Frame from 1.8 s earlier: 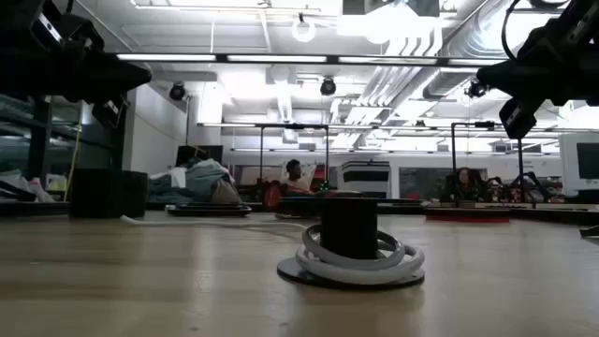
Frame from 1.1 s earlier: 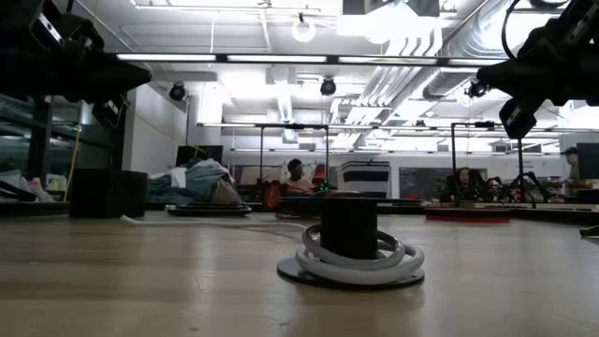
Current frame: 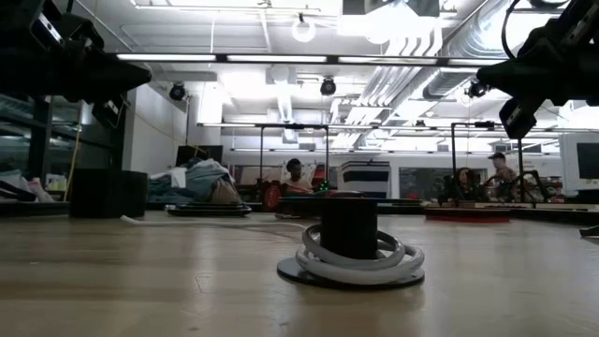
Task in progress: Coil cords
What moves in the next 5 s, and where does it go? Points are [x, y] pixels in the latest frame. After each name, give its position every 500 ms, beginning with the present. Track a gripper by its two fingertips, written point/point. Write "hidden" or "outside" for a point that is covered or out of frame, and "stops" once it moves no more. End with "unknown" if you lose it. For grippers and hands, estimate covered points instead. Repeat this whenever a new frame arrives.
black spool: [350, 239] [350, 239] [350, 239] [350, 239] [350, 239] [350, 239] [350, 239] [350, 239] [350, 239] [347, 238] [334, 238]
white cord: [339, 255] [339, 255] [339, 255] [339, 255] [339, 255] [339, 255] [339, 255] [339, 255] [339, 255] [337, 254] [326, 255]
robot's left gripper: [150, 78]/[150, 78] [150, 78]/[150, 78] [150, 78]/[150, 78] [150, 78]/[150, 78] [150, 78]/[150, 78] [150, 78]/[150, 78] [149, 19]/[149, 19] [167, 60]/[166, 52] [178, 93]/[177, 29] [210, 222]/[245, 141] [261, 211]/[298, 135]
robot's right gripper: [475, 78]/[475, 78] [475, 78]/[475, 78] [475, 78]/[475, 78] [475, 78]/[475, 78] [479, 20]/[479, 20] [407, 11]/[407, 11] [344, 12]/[344, 12] [424, 61]/[424, 62] [576, 72]/[561, 104] [481, 139]/[490, 178] [381, 199]/[402, 240]

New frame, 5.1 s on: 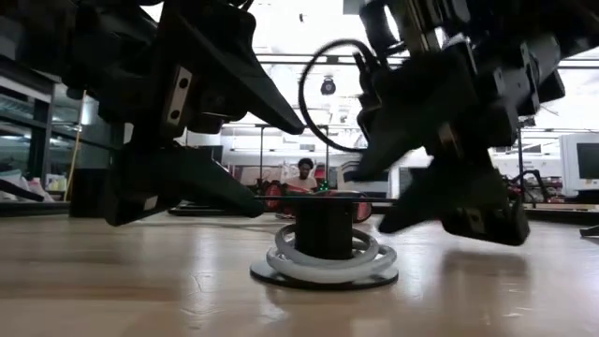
black spool: [324, 239] [303, 239] [289, 239] [316, 179] [321, 39] hidden hidden hidden [505, 54] hidden hidden
white cord: [318, 256] [300, 257] [288, 255] [323, 221] [287, 144] hidden [470, 204] [513, 233] [546, 227] [510, 183] [432, 120]
robot's left gripper: [262, 212]/[299, 138] [227, 252]/[267, 181] [251, 249]/[293, 176] [278, 140]/[305, 53] outside outside outside outside outside outside outside
robot's right gripper: [364, 187]/[385, 231] [338, 178]/[360, 220] [308, 186]/[330, 228] [325, 138]/[325, 139] outside outside outside outside outside outside outside

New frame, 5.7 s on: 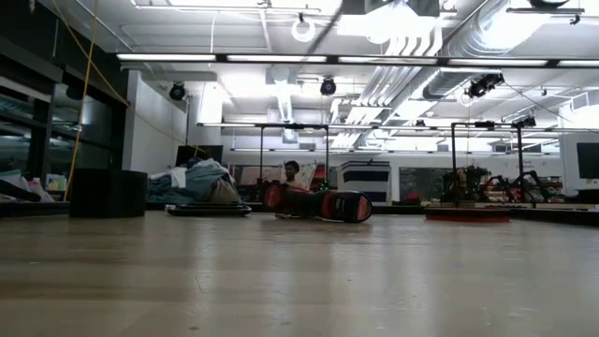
black spool: hidden hidden hidden hidden hidden hidden [344, 12] [309, 69] [265, 140] [277, 67] hidden
white cord: [323, 33] [382, 36] [397, 43] [271, 58] hidden [323, 99] [349, 126] [342, 158] [328, 192] [299, 154] [281, 131]
robot's left gripper: outside outside outside outside outside outside outside [229, 34]/[229, 34] [168, 62]/[168, 62] [198, 77]/[202, 69] [222, 15]/outside
robot's right gripper: outside outside outside outside outside outside outside [308, 131]/[308, 131] [271, 110]/[271, 110] [282, 42]/[282, 43] outside

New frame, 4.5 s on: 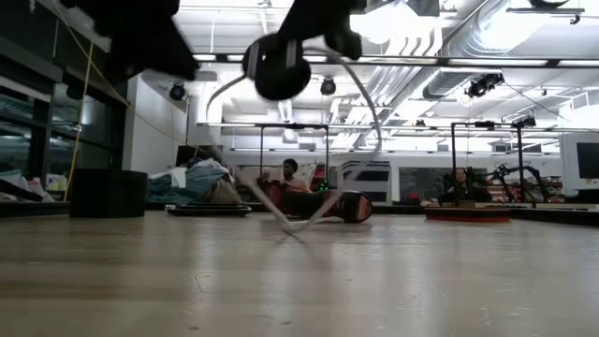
white cord: [299, 154] [281, 131] [281, 78] [282, 51] [284, 62] [293, 64] [287, 65] [278, 67] [267, 80] [253, 93] [237, 97]
robot's left gripper: [198, 77]/[202, 69] [222, 15]/outside outside outside outside outside outside outside [323, 0]/outside [323, 8]/[323, 8] [322, 8]/[322, 8]
robot's right gripper: [282, 42]/[282, 43] outside outside outside outside outside outside outside outside outside outside

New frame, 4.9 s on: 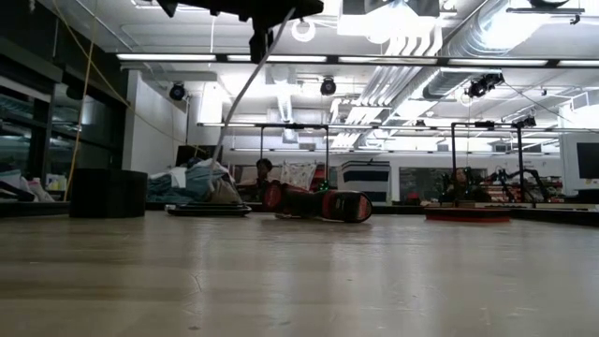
white cord: [239, 97] [233, 96] [228, 95] [224, 101] [244, 113] [266, 110] [233, 88] [195, 84] [271, 154] [281, 154] [287, 154]
robot's left gripper: [322, 10]/[322, 10] [321, 6]/[321, 6] [319, 7]/[319, 7] [313, 19]/[313, 19] [314, 17]/[314, 17] [316, 14]/outside [280, 1]/outside [246, 43]/[250, 21] [240, 39]/[245, 20] [192, 20]/outside [208, 3]/outside

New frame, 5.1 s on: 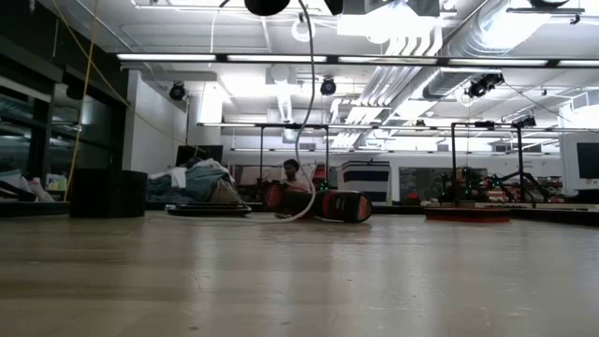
black spool: [267, 4] [265, 2] [265, 2] [265, 2] [263, 2] [259, 4] [256, 4] [255, 4] [255, 4] [255, 47] [232, 111]
white cord: [288, 154] [288, 154] [287, 154] [286, 155] [280, 156] [273, 157] [270, 157] [275, 164] [291, 185] [296, 191] [296, 191]
robot's left gripper: outside [222, 10]/[217, 8] [224, 9]/[218, 8] [222, 8]/[220, 9] outside outside outside outside outside [218, 41]/[215, 29] [194, 106]/[190, 96]
robot's right gripper: outside outside outside outside outside outside outside outside outside [281, 33]/[281, 33] [227, 105]/[227, 105]

